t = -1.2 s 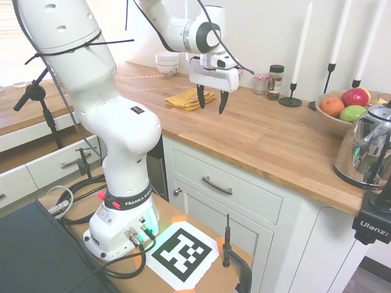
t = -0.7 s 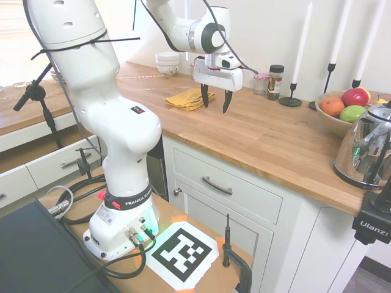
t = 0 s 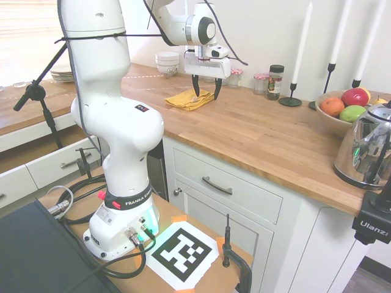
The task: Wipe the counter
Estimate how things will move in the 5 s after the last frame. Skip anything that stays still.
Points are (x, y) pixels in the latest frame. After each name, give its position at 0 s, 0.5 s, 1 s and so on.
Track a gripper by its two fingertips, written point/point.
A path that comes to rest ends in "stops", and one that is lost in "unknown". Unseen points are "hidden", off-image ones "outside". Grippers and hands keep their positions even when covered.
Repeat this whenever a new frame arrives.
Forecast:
yellow cloth: (190, 99) (190, 99) (190, 99) (190, 99) (191, 99) (191, 99) (192, 99) (199, 100) (209, 101) (229, 106) (259, 116)
gripper: (216, 97)/(201, 94) (197, 91)/(182, 90) (193, 97)/(179, 96) (193, 100)/(179, 98) (193, 101)/(179, 98) (193, 101)/(181, 98) (189, 100)/(183, 99) (186, 99)/(184, 99) (190, 100)/(189, 100) (222, 107)/(221, 106) (250, 116)/(249, 115)

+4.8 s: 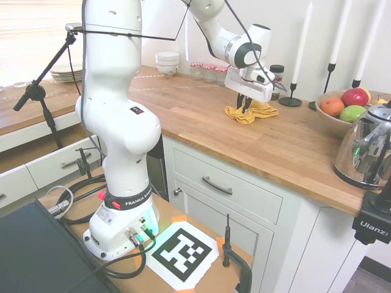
yellow cloth: (250, 112) (272, 121) (263, 117) (253, 114) (241, 110) (224, 106) (206, 103) (192, 100) stops
gripper: (241, 113)/(241, 112) (262, 121)/(261, 121) (268, 124)/(267, 124) (255, 118)/(254, 118) (232, 110)/(231, 110) (208, 104)/(207, 104) (190, 101)/(189, 101) (185, 100)/(184, 100) (186, 100)/(183, 100) (191, 100)/(182, 99) (192, 96)/(179, 95)

